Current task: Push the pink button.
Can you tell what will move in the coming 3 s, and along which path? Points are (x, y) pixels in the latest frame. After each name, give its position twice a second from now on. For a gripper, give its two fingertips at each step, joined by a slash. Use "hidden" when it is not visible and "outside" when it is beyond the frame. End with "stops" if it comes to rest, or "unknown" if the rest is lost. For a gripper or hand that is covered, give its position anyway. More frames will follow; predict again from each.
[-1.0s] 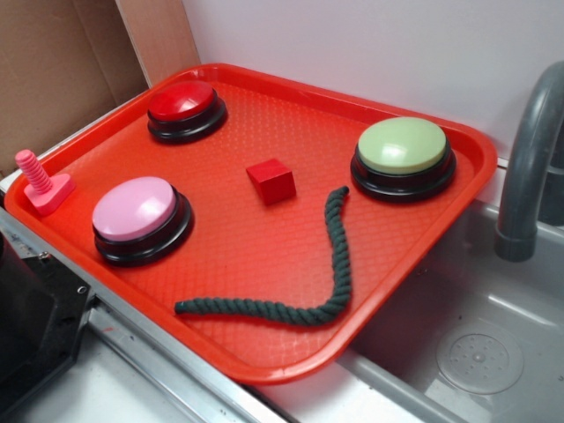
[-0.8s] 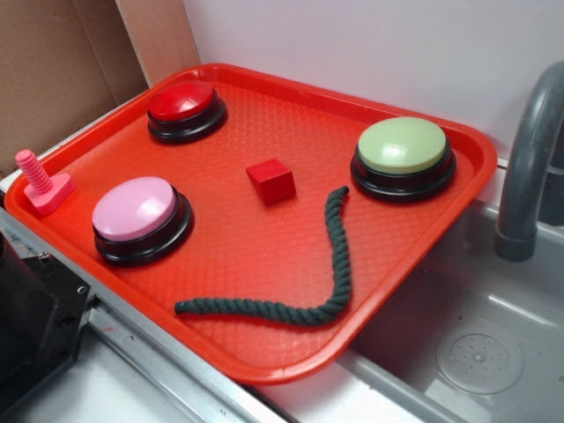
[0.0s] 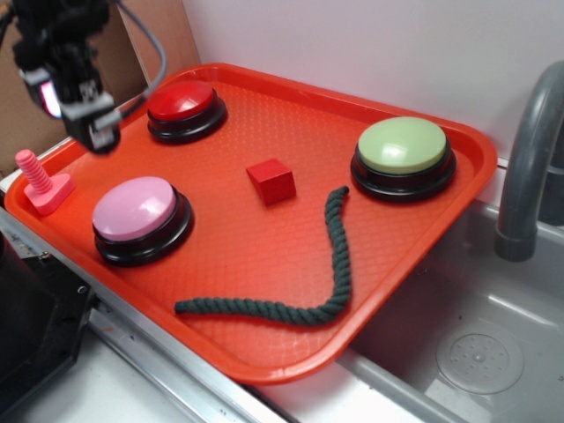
robot's right gripper: (65, 123)/(102, 150) (97, 178)/(134, 212) (117, 179)/(149, 213) (107, 169)/(139, 203) (81, 112)/(116, 144) (73, 100)/(108, 130) (67, 96)/(99, 123)

